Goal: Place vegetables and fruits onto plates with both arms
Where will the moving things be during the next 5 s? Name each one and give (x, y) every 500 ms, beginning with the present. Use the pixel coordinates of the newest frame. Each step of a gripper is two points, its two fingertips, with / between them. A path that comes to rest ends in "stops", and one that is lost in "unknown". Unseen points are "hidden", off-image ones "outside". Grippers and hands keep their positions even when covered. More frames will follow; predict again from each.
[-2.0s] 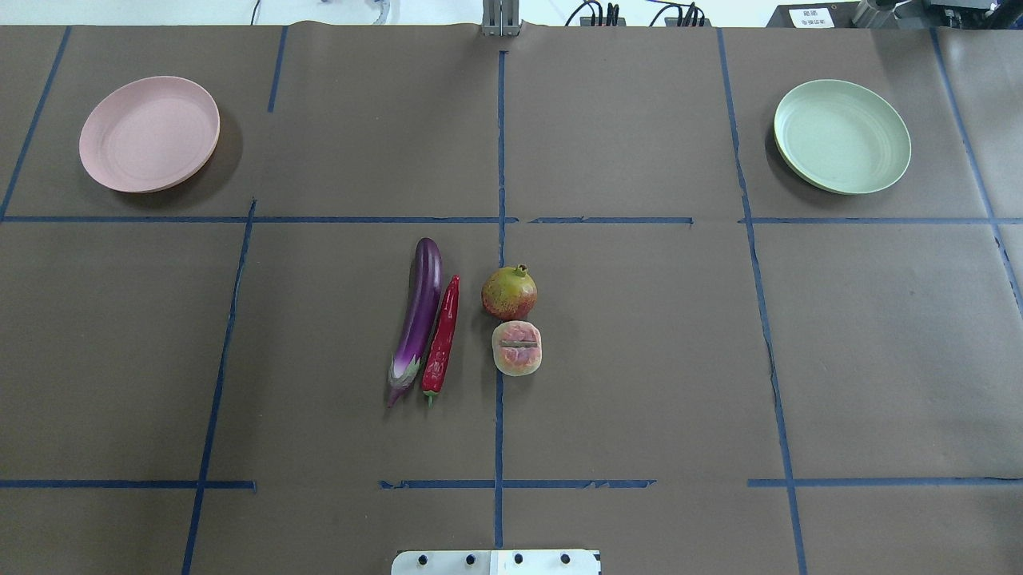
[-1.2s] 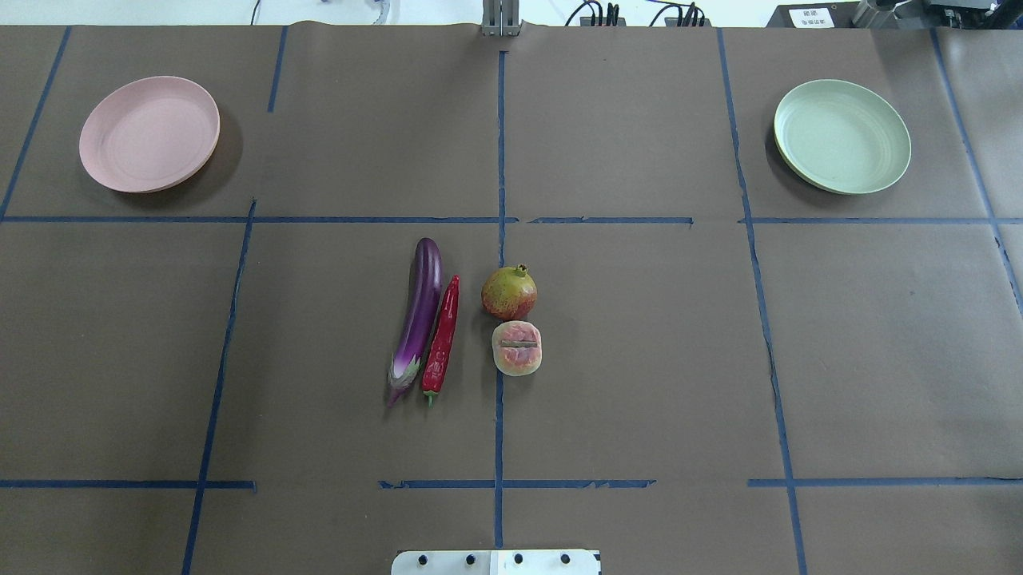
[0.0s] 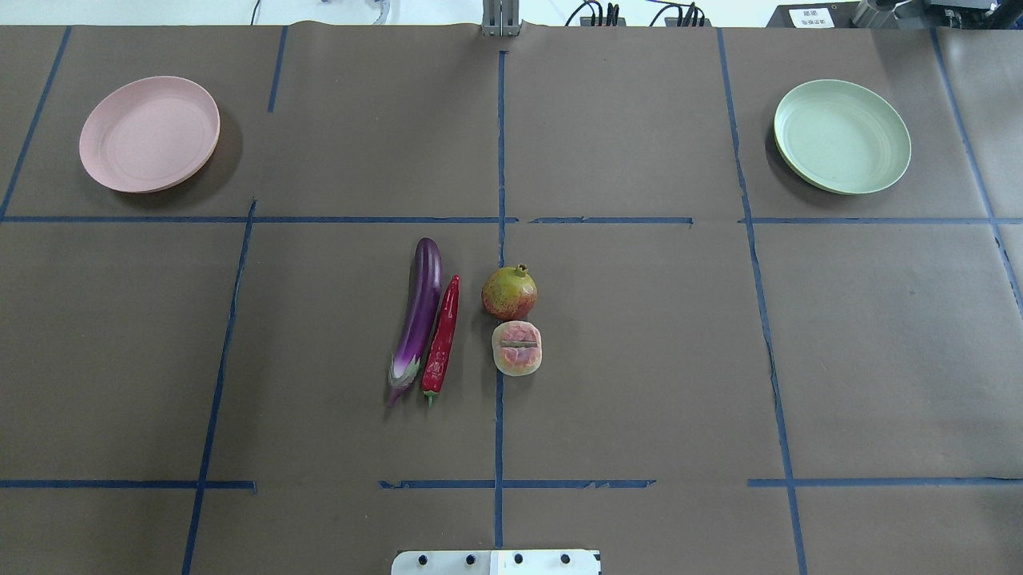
red-green pomegranate: (510, 292) (510, 292) (510, 292) (510, 292) (510, 292) hidden hidden hidden (493, 300) (477, 292) (476, 292)
pale flat peach: (516, 348) (516, 348) (516, 348) (516, 348) (516, 348) (516, 348) (516, 348) (524, 355) (592, 320) (718, 222) (836, 125)
robot's right gripper: outside (993, 266)/outside (785, 243)/(848, 250) (591, 305)/(657, 315) (493, 321)/(558, 330) (476, 327)/(539, 334) (488, 343)/(547, 348) (492, 351)/(538, 355) (548, 339)/(601, 343) (700, 217)/(753, 215) (809, 129)/(855, 123)

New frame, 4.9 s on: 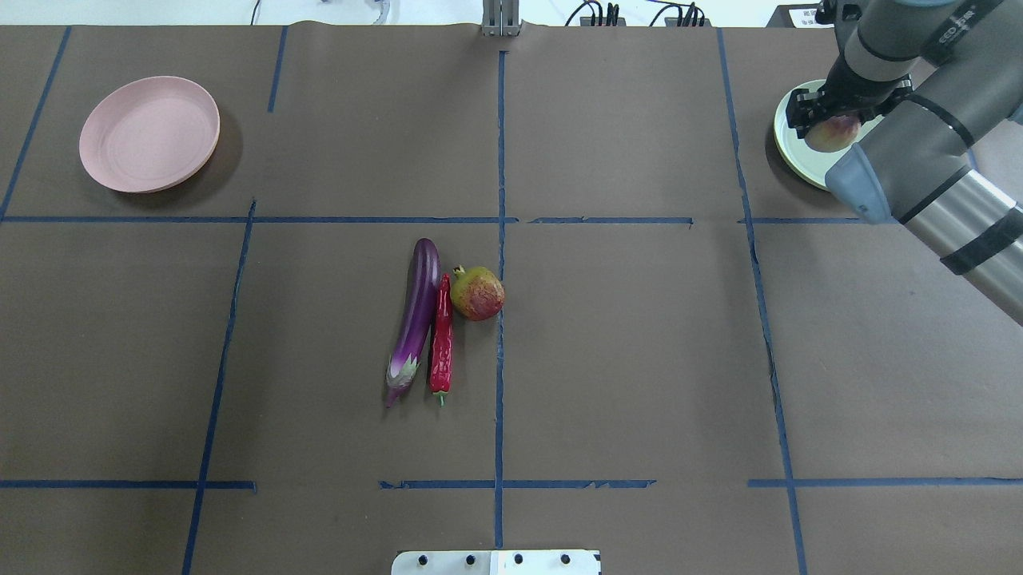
purple eggplant: (416, 318) (416, 318) (416, 318) (416, 318) (415, 318) (414, 317) (413, 316) (355, 265) (264, 183) (194, 126) (166, 122)
pale flat peach: (831, 126) (853, 121) (837, 131) (821, 141) (816, 147) (820, 150) stops
robot's left gripper: outside outside outside (107, 250)/(160, 252) (298, 303)/(352, 316) (367, 346)/(416, 365) (380, 357)/(417, 372) (389, 349)/(408, 356) (302, 230)/(320, 230) (159, 169)/(177, 169) (110, 153)/(130, 155)
robot's right gripper: (800, 135)/(848, 129) (827, 129)/(872, 123) (851, 105)/(907, 101) (876, 114)/(927, 117) (855, 124)/(905, 135) (796, 148)/(847, 159) (709, 169)/(763, 184) (629, 202)/(685, 218) (572, 221)/(629, 242) (529, 243)/(586, 266) (496, 265)/(553, 290)

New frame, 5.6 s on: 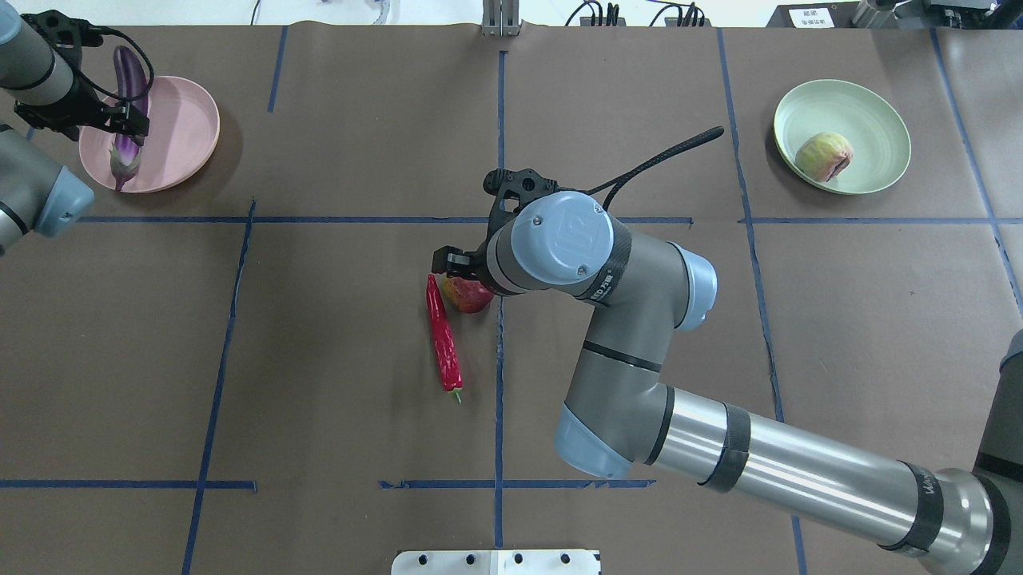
red chili pepper: (444, 337) (444, 337) (444, 337) (444, 337) (444, 337) (444, 337) (444, 337) (444, 337) (440, 329) (415, 284) (390, 239)
red-green pomegranate: (468, 286) (468, 286) (469, 285) (470, 280) (536, 214) (670, 116) (805, 65) (887, 85) (882, 111) stops
robot's left gripper: (79, 136)/(139, 141) (80, 133)/(141, 138) (86, 123)/(146, 128) (109, 122)/(167, 121) (236, 197)/(291, 190) (369, 286)/(426, 275) (422, 339)/(483, 332) (424, 355)/(485, 350) (425, 361)/(479, 357) (433, 374)/(469, 372) (442, 339)/(459, 337)
robot's right gripper: (451, 272)/(510, 281) (443, 284)/(502, 277) (446, 286)/(503, 272) (447, 282)/(491, 271) (490, 224)/(534, 217) (663, 92)/(707, 95) (793, 48)/(838, 50) (863, 79)/(909, 79) (857, 108)/(905, 107) (850, 91)/(911, 88) (866, 77)/(924, 82)

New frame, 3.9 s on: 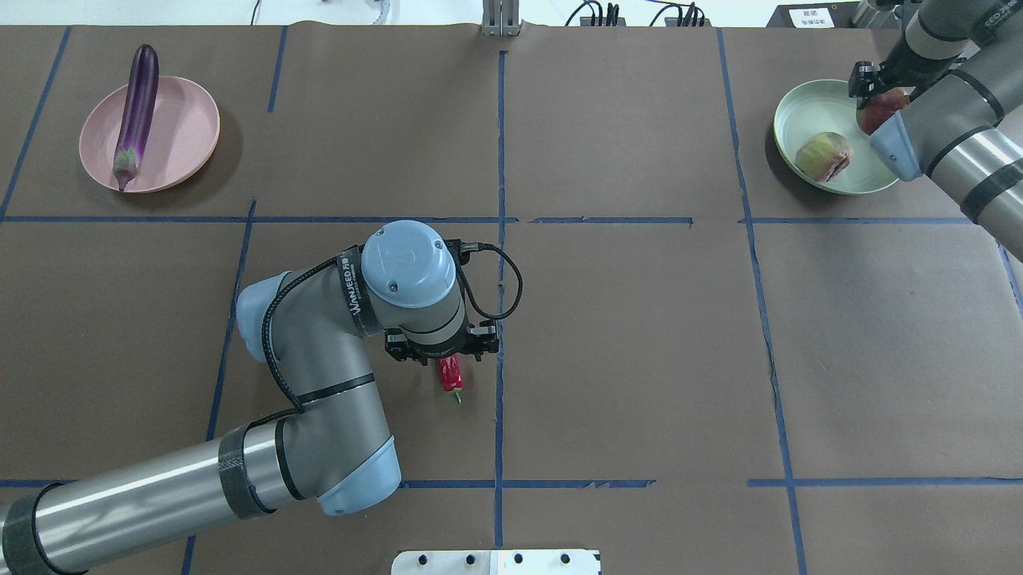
red chili pepper: (444, 337) (420, 292) (395, 248) (360, 202) (247, 149) (145, 101) (156, 110) (167, 119) stops
robot's left gripper: (424, 359)/(480, 355) (430, 374)/(471, 371) (444, 353)/(461, 352) (357, 238)/(375, 236) (201, 146)/(219, 147) (133, 134)/(149, 137) (121, 120)/(176, 128) (74, 110)/(134, 118) outside outside outside
robot's right gripper: (860, 106)/(905, 105) (851, 95)/(911, 92) (859, 71)/(917, 74) (927, 161)/(984, 168) (983, 231)/outside (994, 251)/outside (988, 255)/outside (1015, 249)/outside outside outside outside

